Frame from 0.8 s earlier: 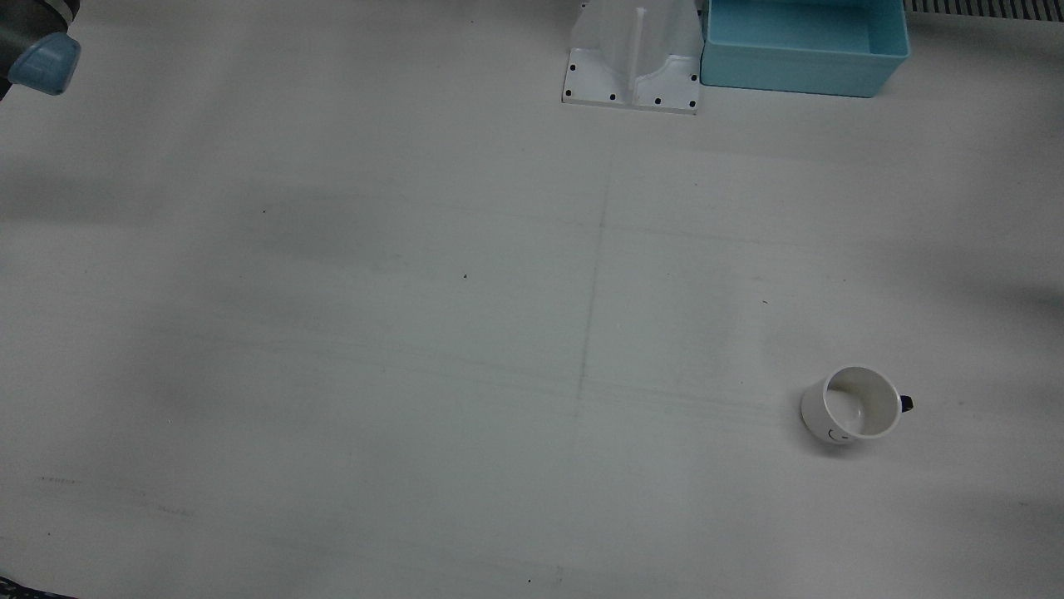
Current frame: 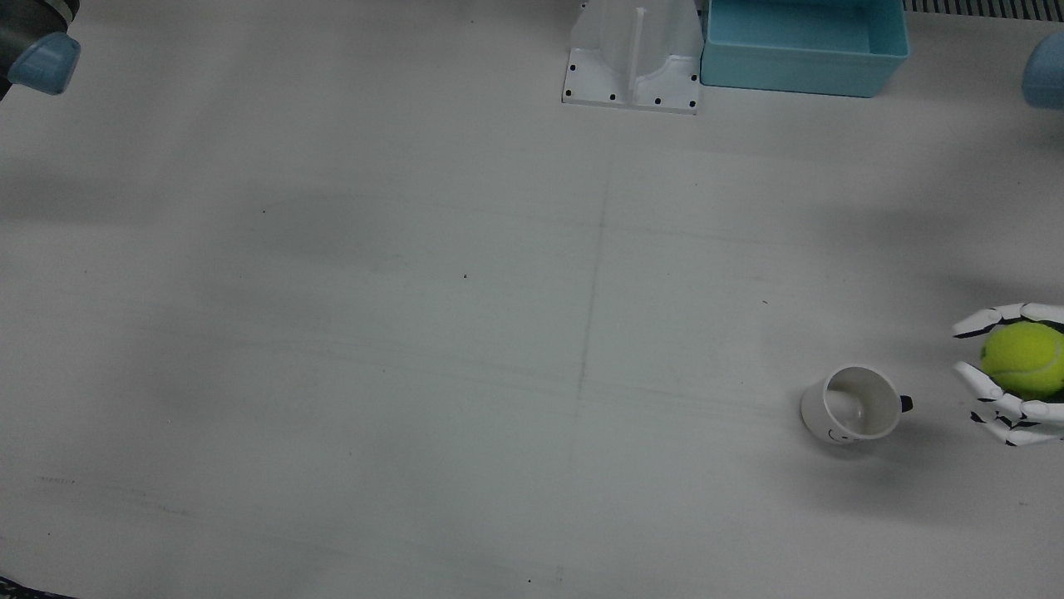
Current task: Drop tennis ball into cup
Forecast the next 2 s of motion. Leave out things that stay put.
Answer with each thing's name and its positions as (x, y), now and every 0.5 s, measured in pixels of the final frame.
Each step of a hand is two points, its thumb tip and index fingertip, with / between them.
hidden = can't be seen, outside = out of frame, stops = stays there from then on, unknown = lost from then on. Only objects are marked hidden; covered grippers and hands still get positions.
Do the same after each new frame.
yellow-green tennis ball: (1024, 359) (981, 355) (938, 351) (895, 378) (866, 398)
five-fingered robot hand: (954, 331)/(956, 366) (917, 326)/(909, 388) (879, 320)/(863, 409) (877, 324)/(873, 436) (878, 328)/(883, 454)

